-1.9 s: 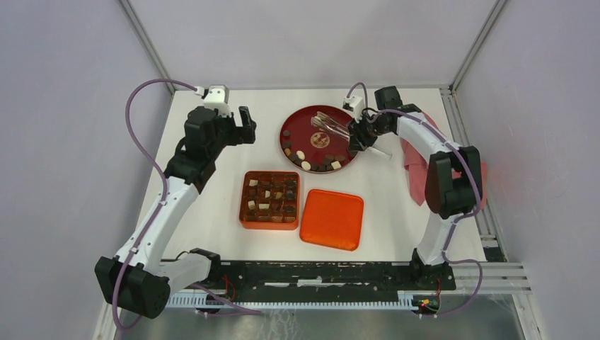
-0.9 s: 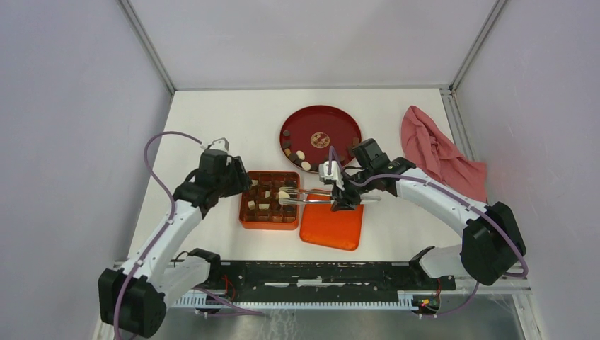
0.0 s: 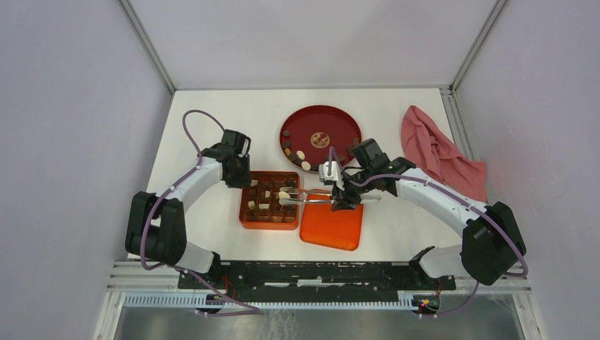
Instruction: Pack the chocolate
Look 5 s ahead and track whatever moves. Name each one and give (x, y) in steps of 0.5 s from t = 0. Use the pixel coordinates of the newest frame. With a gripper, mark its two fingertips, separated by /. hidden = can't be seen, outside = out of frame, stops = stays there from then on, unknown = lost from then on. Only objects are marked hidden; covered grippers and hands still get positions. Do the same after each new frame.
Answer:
metal tongs: (330, 197) (330, 197) (331, 198) (332, 198) (331, 201) (328, 208) (329, 209) (329, 209) (330, 209) (330, 209) (333, 200)
orange chocolate box: (270, 200) (271, 199) (269, 194) (266, 188) (267, 194) (268, 201) stops
oval white chocolate: (283, 194) (283, 194) (284, 196) (285, 199) (285, 204) (284, 212) (285, 215) (286, 215) (286, 216) (288, 219) (289, 222)
robot's left gripper: (242, 186)/(248, 186) (245, 190)/(247, 190) (243, 188)/(243, 188) (239, 178)/(239, 178) (242, 184)/(242, 184) (242, 189)/(243, 189) (241, 187)/(244, 187) (236, 178)/(241, 178) stops

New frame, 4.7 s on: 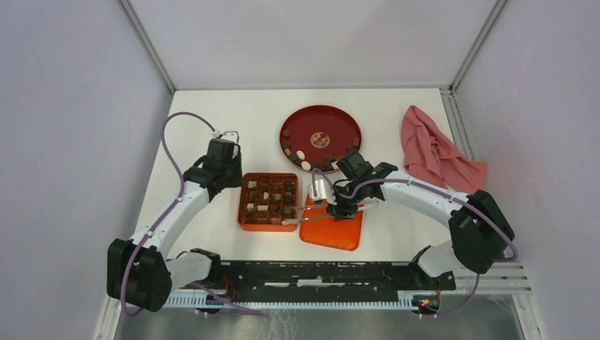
metal tongs: (330, 209) (336, 191) (340, 171) (340, 147) (341, 135) (338, 132) (329, 143) (325, 144) stops
robot's left gripper: (236, 178)/(241, 178) (245, 173)/(251, 173) (262, 154)/(272, 151) (258, 133)/(275, 128) (263, 125)/(280, 122) (248, 122)/(269, 120) (249, 126)/(271, 125) stops
robot's right gripper: (333, 220)/(331, 210) (333, 209)/(332, 202) (341, 178)/(342, 170) (339, 157)/(341, 150) (341, 141)/(343, 134) (344, 143)/(346, 137) (330, 155)/(332, 148) (331, 153)/(333, 146) (329, 156)/(330, 149) (326, 155)/(328, 147) (323, 154)/(325, 146)

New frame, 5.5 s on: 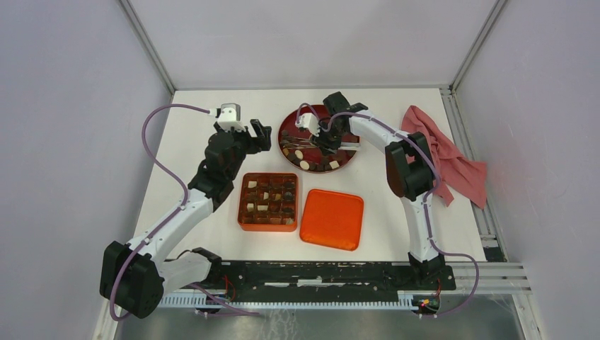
metal tongs: (321, 144) (327, 144) (335, 143) (338, 141) (341, 139) (344, 139) (341, 146) (324, 194) (317, 203) stops
dark chocolate piece: (285, 143) (291, 141) (299, 139) (302, 136) (305, 133) (306, 131) (297, 137) (277, 200) (274, 213) (275, 217) (275, 221)
robot's left gripper: (247, 128)/(270, 127) (246, 128)/(269, 127) (246, 128)/(269, 127) (246, 128)/(269, 127) (246, 128)/(269, 127) (244, 131)/(267, 130) (237, 142)/(260, 140) (235, 148)/(258, 145) stops
robot's right gripper: (324, 154)/(325, 147) (331, 153)/(333, 147) (338, 153)/(340, 146) (339, 152)/(340, 146) (339, 152)/(340, 146) (345, 149)/(347, 143) (341, 156)/(342, 148) (328, 204)/(326, 196) (323, 212)/(320, 204) stops

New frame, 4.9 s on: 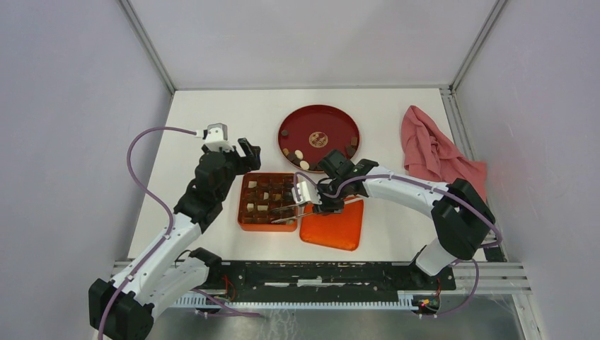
metal tongs: (317, 206) (320, 200) (338, 172) (355, 152) (346, 152) (342, 153) (338, 155) (334, 153) (330, 149) stops
oval white chocolate: (299, 154) (299, 154) (299, 154) (299, 154) (299, 154) (299, 153) (298, 152) (297, 150) (294, 146) (293, 144) (298, 140)
robot's right gripper: (322, 214)/(319, 204) (321, 211)/(319, 203) (340, 177)/(341, 169) (352, 161)/(354, 154) (346, 163)/(348, 156) (343, 164)/(345, 157) (342, 167)/(343, 159) (338, 161)/(340, 154) (335, 160)/(337, 153) stops

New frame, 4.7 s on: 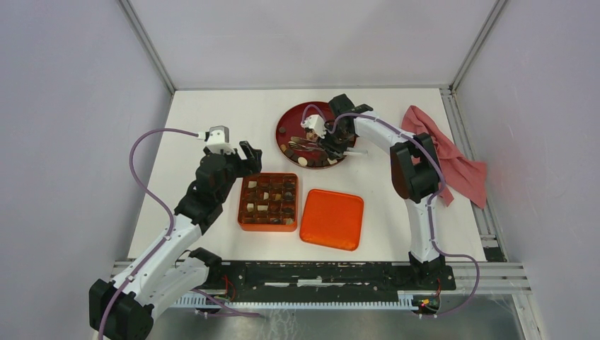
metal tongs: (327, 148) (334, 145) (336, 142) (335, 144) (322, 168) (309, 192) (302, 208) (304, 208) (304, 209) (304, 209) (309, 200)
oval white chocolate: (293, 144) (300, 138) (298, 134) (294, 137) (279, 167) (264, 197) (256, 216) (259, 216) stops
robot's left gripper: (237, 153)/(260, 150) (237, 154)/(260, 151) (240, 166)/(261, 161) (239, 177)/(260, 171) (237, 175)/(257, 170) (236, 181)/(254, 174) (235, 187)/(252, 180) stops
robot's right gripper: (331, 158)/(333, 152) (335, 155)/(338, 148) (340, 152)/(343, 146) (336, 151)/(339, 145) (332, 195)/(332, 187) (316, 220)/(314, 212) (308, 215)/(306, 207) stops

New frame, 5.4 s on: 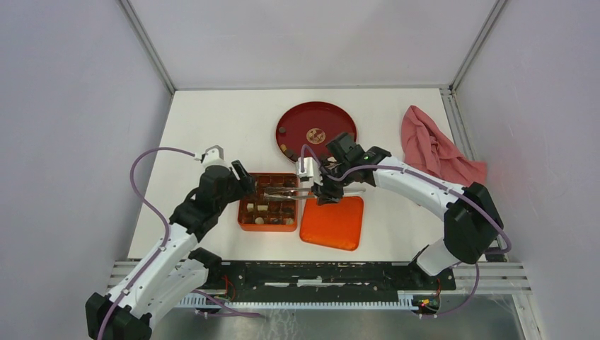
metal tongs: (314, 193) (331, 175) (346, 163) (351, 136) (353, 137) (355, 138) (347, 139) (332, 138) (319, 137) stops
robot's left gripper: (236, 185)/(254, 178) (243, 173)/(265, 166) (249, 168)/(271, 163) (253, 143)/(276, 142) (250, 141)/(275, 141) (248, 146)/(272, 146) stops
robot's right gripper: (317, 203)/(316, 195) (331, 186)/(332, 178) (344, 174)/(346, 166) (350, 145)/(353, 138) (355, 141)/(359, 134) (359, 144)/(363, 138) (331, 147)/(334, 140) (322, 149)/(326, 143) (319, 149)/(323, 142) stops

